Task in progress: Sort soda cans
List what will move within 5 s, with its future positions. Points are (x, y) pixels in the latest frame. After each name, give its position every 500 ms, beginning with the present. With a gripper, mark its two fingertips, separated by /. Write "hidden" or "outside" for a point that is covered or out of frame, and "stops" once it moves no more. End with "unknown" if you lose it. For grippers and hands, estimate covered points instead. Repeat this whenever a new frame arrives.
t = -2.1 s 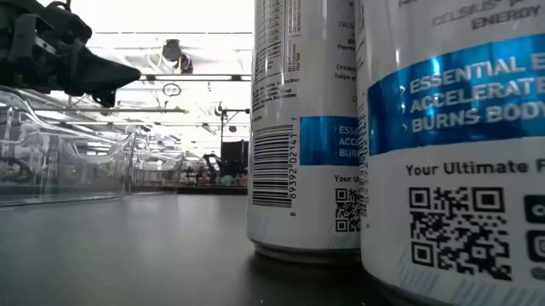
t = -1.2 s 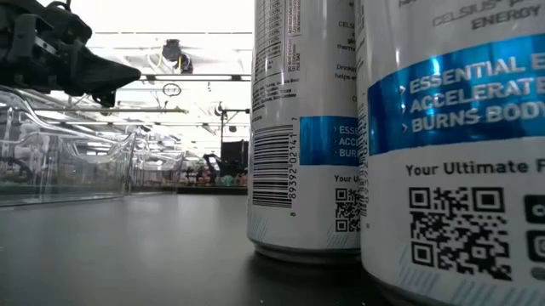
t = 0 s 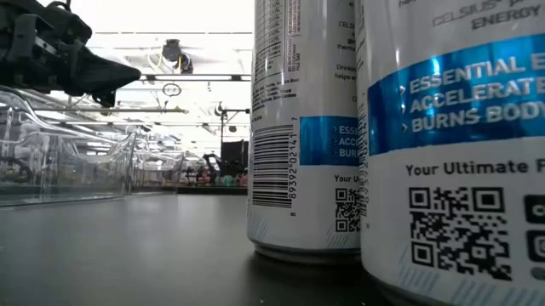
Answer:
robot's right gripper: (436, 75)/(435, 75) (436, 75)/(435, 75) (436, 75)/(435, 75) (436, 75)/(435, 75) (436, 75)/(435, 75) (436, 75)/(435, 75) (436, 75)/(435, 75) (436, 75)/(435, 75) (436, 75)/(436, 75) (436, 75)/(436, 75) (437, 38)/(437, 38)

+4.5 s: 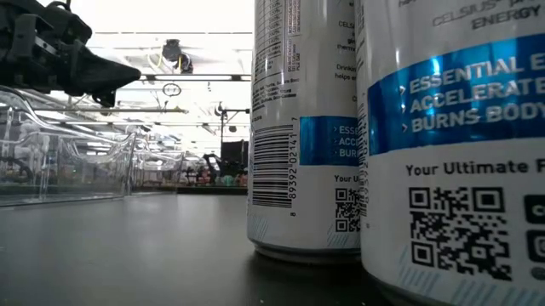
robot's right gripper: (436, 75)/(436, 75) (437, 38)/(437, 38) (418, 35)/(418, 35) (397, 43)/(397, 43) (390, 69)/(390, 69) (394, 92)/(394, 92) (385, 121)/(395, 121) (390, 152)/(407, 150) (383, 170)/(395, 171) (388, 170)/(388, 170) (365, 160)/(365, 160)

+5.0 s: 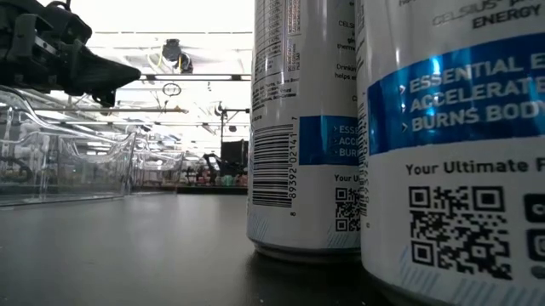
robot's left gripper: (138, 74)/(137, 73) (138, 74)/(137, 73) (138, 74)/(137, 73) (138, 74)/(137, 73) (138, 74)/(137, 73) (138, 74)/(137, 73) (138, 63)/(137, 62) (138, 52)/(137, 51) (136, 48)/(135, 47) (143, 32)/(141, 30) (141, 28)/(141, 26)
robot's right gripper: (365, 160)/(365, 160) (330, 157)/(330, 157) (317, 167)/(318, 167) (311, 165)/(322, 168) (318, 137)/(329, 141) (328, 81)/(337, 86) (337, 47)/(346, 53) (344, 39)/(354, 45) (356, 25)/(365, 32) (368, 22)/(374, 33) (404, 66)/(407, 77)

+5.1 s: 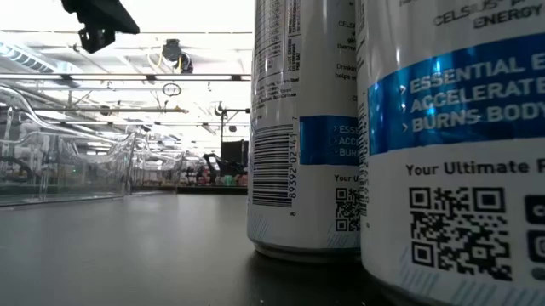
clear plastic bin: (58, 156) (58, 156) (58, 156) (58, 156) (58, 156) (58, 156) (58, 156) (58, 156) (59, 156) (63, 156) (75, 151)
robot's left gripper: (140, 37)/(139, 35) (139, 82)/(139, 81) (153, 77)/(154, 75) (168, 80)/(178, 69) (173, 78)/(183, 66) (113, 108)/(127, 102) (101, 129)/(116, 126) (103, 143)/(118, 140) (105, 155)/(115, 155) (110, 155)/(111, 155) (144, 152)/(145, 152)
robot's right gripper: (412, 69)/(412, 81) (432, 107)/(426, 116) (433, 98)/(424, 107) (430, 91)/(422, 101) stops

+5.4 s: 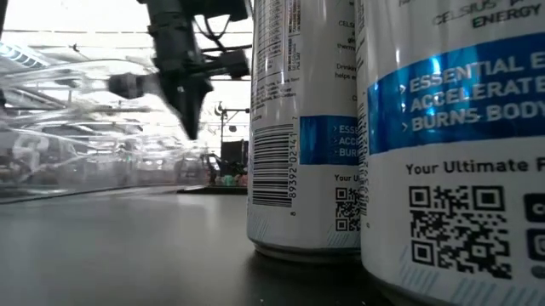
clear plastic bin: (95, 143) (190, 146) (236, 151) (247, 151) (247, 151) (246, 152) (244, 152) (234, 157) stops
robot's left gripper: (198, 139)/(199, 139) (266, 141)/(266, 141) (297, 150)/(302, 148) (301, 148)/(307, 146) (301, 148)/(307, 146) (299, 149)/(306, 147) (298, 149)/(304, 147) (289, 155)/(295, 154) (284, 158)/(297, 155) (286, 159)/(302, 153) (278, 134)/(294, 130)
robot's right gripper: (430, 91)/(422, 101) (430, 91)/(422, 101) (434, 91)/(426, 102) (438, 91)/(429, 102) stops

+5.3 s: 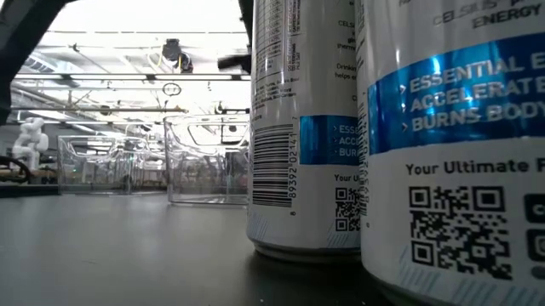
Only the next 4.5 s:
robot's left gripper: (274, 96)/(288, 92) (223, 16)/(236, 12) (188, 55)/(200, 50) (176, 61)/(180, 53) (169, 81)/(170, 72) (177, 74)/(180, 65) (155, 126)/(163, 121) (148, 141)/(158, 137) (138, 153)/(148, 150) (142, 149)/(143, 149)
robot's right gripper: (441, 89)/(432, 102) (439, 86)/(430, 99) (428, 51)/(419, 67) (398, 41)/(394, 56) (386, 42)/(385, 57) (385, 46)/(384, 60) (385, 48)/(384, 61) (385, 49)/(385, 62) (386, 52)/(385, 65) (387, 54)/(386, 67)

